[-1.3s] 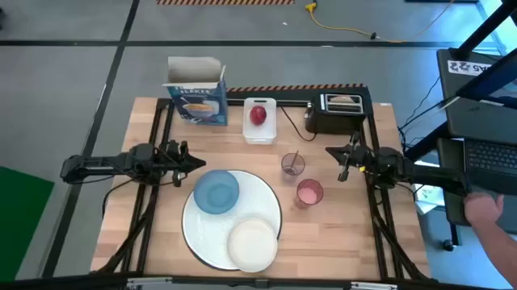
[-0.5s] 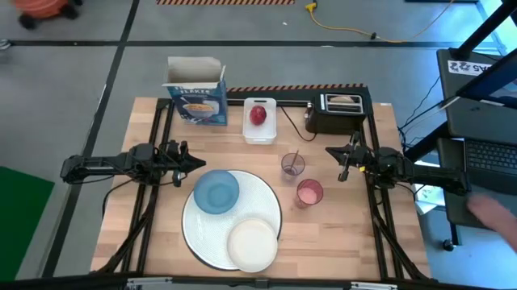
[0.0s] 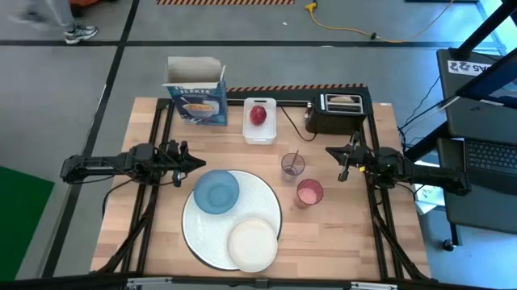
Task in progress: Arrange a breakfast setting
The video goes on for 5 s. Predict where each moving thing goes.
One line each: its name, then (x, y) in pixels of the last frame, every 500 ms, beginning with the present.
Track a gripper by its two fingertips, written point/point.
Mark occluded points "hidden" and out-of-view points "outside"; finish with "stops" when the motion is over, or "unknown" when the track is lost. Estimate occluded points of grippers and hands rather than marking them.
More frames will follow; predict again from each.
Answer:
robot's left gripper: (206, 163)/(206, 164) (206, 163)/(206, 164) (206, 163)/(206, 164) (206, 163)/(206, 164) (206, 163)/(206, 164) (204, 150)/(204, 151) (157, 106)/(156, 106) (152, 80)/(152, 81) (159, 50)/(159, 51) (150, 68)/(150, 68) (147, 70)/(147, 70)
robot's right gripper: (325, 149)/(326, 148) (325, 149)/(326, 148) (325, 149)/(326, 148) (325, 149)/(326, 148) (325, 149)/(326, 148) (333, 139)/(333, 138) (359, 118)/(359, 118) (366, 114)/(366, 113) (366, 114)/(366, 114) (375, 112)/(375, 111) (371, 105)/(371, 105)

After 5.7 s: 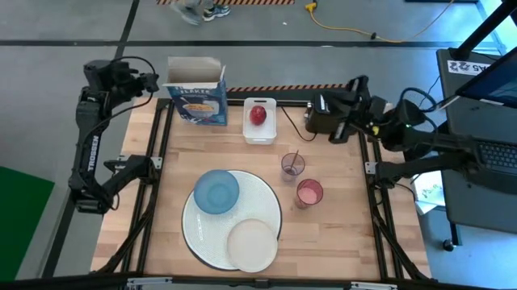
blue cereal box: (198, 94) (198, 94) (198, 94) (200, 95) (205, 96) (210, 100) stops
robot's left gripper: (152, 78)/(158, 77) (162, 85)/(169, 83) (164, 87)/(170, 85) (168, 86)/(168, 86) (178, 92)/(178, 92) (189, 103)/(189, 103) (180, 115)/(180, 115) (179, 141)/(179, 141) (180, 138)/(180, 138) (189, 138)/(189, 138) (194, 144)/(195, 145)
robot's right gripper: (321, 92)/(322, 91) (318, 88)/(319, 87) (319, 87)/(319, 86) (319, 86)/(319, 85) (317, 88)/(317, 87) (316, 89)/(316, 88) (315, 89)/(316, 88) (316, 85)/(316, 84) (316, 83)/(317, 82) stops

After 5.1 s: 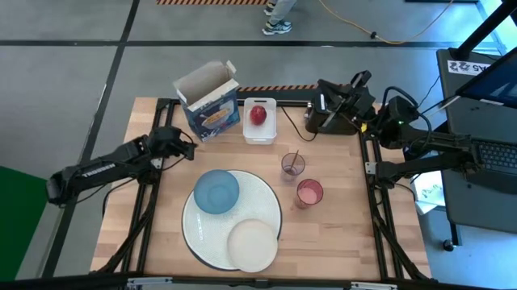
blue cereal box: (208, 101) (208, 101) (208, 101) (209, 101) (211, 99) (212, 98) (212, 98) (212, 97) (212, 97) (212, 94) (218, 80)
robot's left gripper: (196, 145)/(197, 146) (188, 138)/(198, 143) (183, 133)/(197, 141) (185, 128)/(200, 138) (194, 124)/(207, 134) (199, 121)/(211, 132) (204, 124)/(213, 133) (205, 125)/(211, 131) (205, 126)/(209, 128) (201, 122)/(204, 124) (197, 107)/(200, 111)

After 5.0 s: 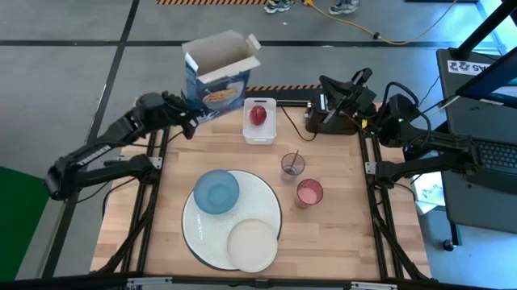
blue cereal box: (219, 79) (225, 95) (211, 126) (208, 143) (200, 138) (197, 157) (185, 149) (182, 146) (186, 142) (189, 144) (193, 145)
cereal flakes: hidden (234, 98) hidden (221, 148) (218, 147) hidden hidden hidden hidden hidden hidden
robot's left gripper: (197, 107)/(200, 110) (187, 108)/(188, 114) (167, 125)/(167, 130) (167, 121)/(165, 126) (163, 113)/(160, 118) (164, 127)/(161, 132) (153, 118)/(150, 122) (153, 117)/(149, 120) (161, 112)/(158, 115) (167, 111)/(164, 113) (174, 115)/(171, 116)
robot's right gripper: (320, 76)/(320, 76) (320, 75)/(321, 74) (320, 74)/(321, 74) (314, 76)/(315, 75) (296, 83)/(296, 83) (283, 90)/(284, 90) (280, 95)/(281, 94) (280, 100)/(280, 99) (282, 100)/(283, 100) (284, 98)/(285, 97) (284, 96)/(285, 96)

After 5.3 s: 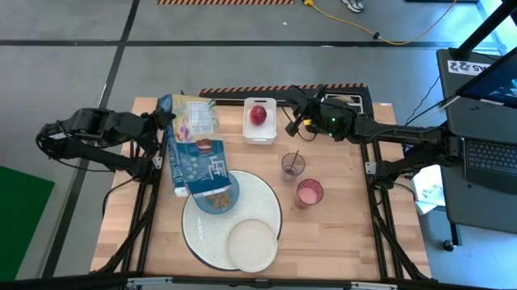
blue cereal box: (195, 146) (195, 147) (196, 148) (198, 150) (199, 151) (197, 151) (196, 150) (194, 149) (192, 150) (191, 153) (191, 155)
robot's left gripper: (176, 116)/(173, 117) (176, 117)/(173, 117) (179, 118)/(176, 118) (181, 121)/(178, 121) (181, 122)/(178, 122) (181, 122)/(178, 122) (177, 122)/(174, 122) (173, 120)/(170, 121) (169, 120)/(166, 121) (165, 121)/(163, 123) (163, 125)/(161, 129)

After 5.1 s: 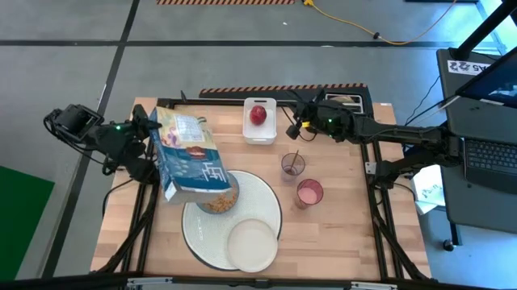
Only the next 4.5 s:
blue cereal box: (191, 155) (183, 148) (176, 140) (166, 119) (149, 96) (162, 91) (164, 91) (165, 88) (167, 85) (169, 79)
robot's left gripper: (162, 126)/(161, 129) (156, 133)/(154, 138) (149, 128)/(148, 134) (147, 128)/(146, 134) (142, 116)/(143, 121) (157, 117)/(157, 122) (159, 117)/(160, 122) (161, 114)/(161, 119) (162, 109)/(163, 114) (165, 111)/(166, 115)
robot's right gripper: (286, 103)/(286, 102) (286, 104)/(287, 103) (286, 104)/(286, 103) (286, 102)/(286, 101) (276, 92)/(277, 91) (240, 77)/(240, 76) (214, 67)/(214, 66) (207, 66)/(207, 64) (207, 66)/(207, 65) (206, 84)/(206, 83)

